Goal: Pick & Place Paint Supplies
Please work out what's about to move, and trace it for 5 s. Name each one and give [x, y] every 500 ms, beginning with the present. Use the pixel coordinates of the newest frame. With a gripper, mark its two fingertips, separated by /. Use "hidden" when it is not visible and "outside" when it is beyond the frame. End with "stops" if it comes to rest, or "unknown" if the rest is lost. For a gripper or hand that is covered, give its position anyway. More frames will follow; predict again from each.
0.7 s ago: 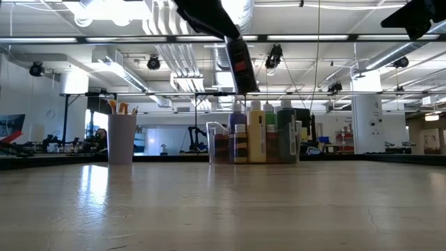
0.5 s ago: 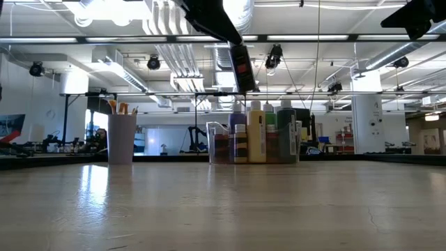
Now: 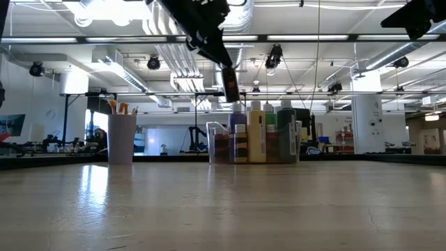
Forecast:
small dark paint bottle with red label: [229, 82] [225, 94] [221, 107] [221, 123] [222, 137] [224, 142] stops
robot's left gripper: [226, 64]/[229, 63] [217, 76]/[220, 75] [217, 90]/[221, 90] [216, 109]/[219, 109] [217, 123]/[221, 122] [217, 131]/[221, 130] [218, 134]/[222, 133] [217, 132]/[222, 130] [218, 101]/[222, 98] [212, 36]/[215, 30] outside

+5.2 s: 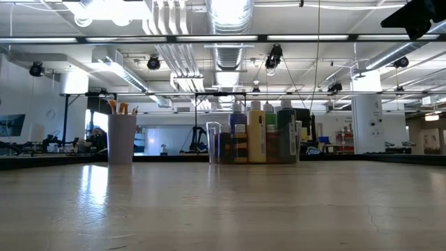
robot's left gripper: outside outside [146, 11]/[141, 2] [122, 25]/[114, 16] [114, 42]/[105, 34] [111, 75]/[103, 68] stops
robot's right gripper: [382, 26]/[382, 26] [382, 26]/[382, 26] [382, 26]/[382, 26] [382, 26]/[382, 26] [382, 26]/[382, 26] [382, 26]/[382, 26] [382, 26]/[382, 26] [356, 13]/[356, 13] [349, 39]/[349, 39] [351, 51]/[351, 51] [349, 60]/[349, 60]

